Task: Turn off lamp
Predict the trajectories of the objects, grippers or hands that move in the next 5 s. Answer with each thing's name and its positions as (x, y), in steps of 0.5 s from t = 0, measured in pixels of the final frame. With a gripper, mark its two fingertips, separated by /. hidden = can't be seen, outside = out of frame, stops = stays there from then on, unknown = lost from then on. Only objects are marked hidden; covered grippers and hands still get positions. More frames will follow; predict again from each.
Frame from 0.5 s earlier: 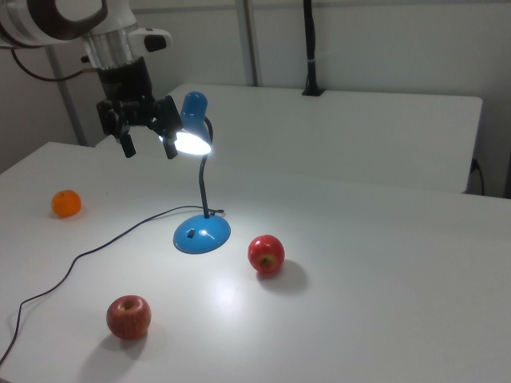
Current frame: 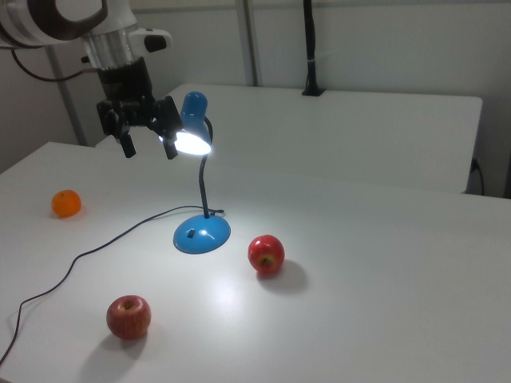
gripper: (172, 157)/(135, 156) (172, 158)/(136, 157) (159, 165)/(154, 165) (157, 167)/(156, 167) (162, 180)/(162, 180) (177, 204)/(176, 204) (177, 218)/(177, 218) (178, 225)/(178, 225) (183, 229)/(183, 229) (186, 232)/(185, 232) (189, 234)/(188, 234)

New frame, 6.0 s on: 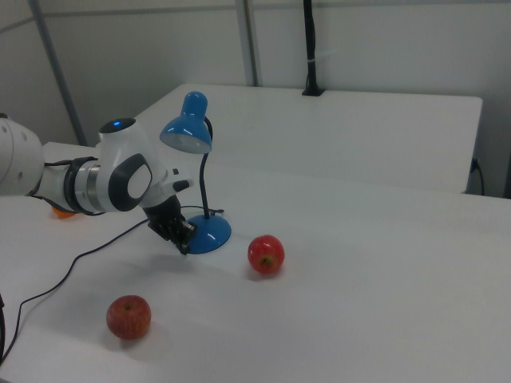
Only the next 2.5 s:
gripper: (187, 251)/(187, 251) (176, 244)/(175, 244) (156, 196)/(156, 196) (143, 168)/(142, 168) (160, 167)/(138, 163) (165, 159)/(129, 154)

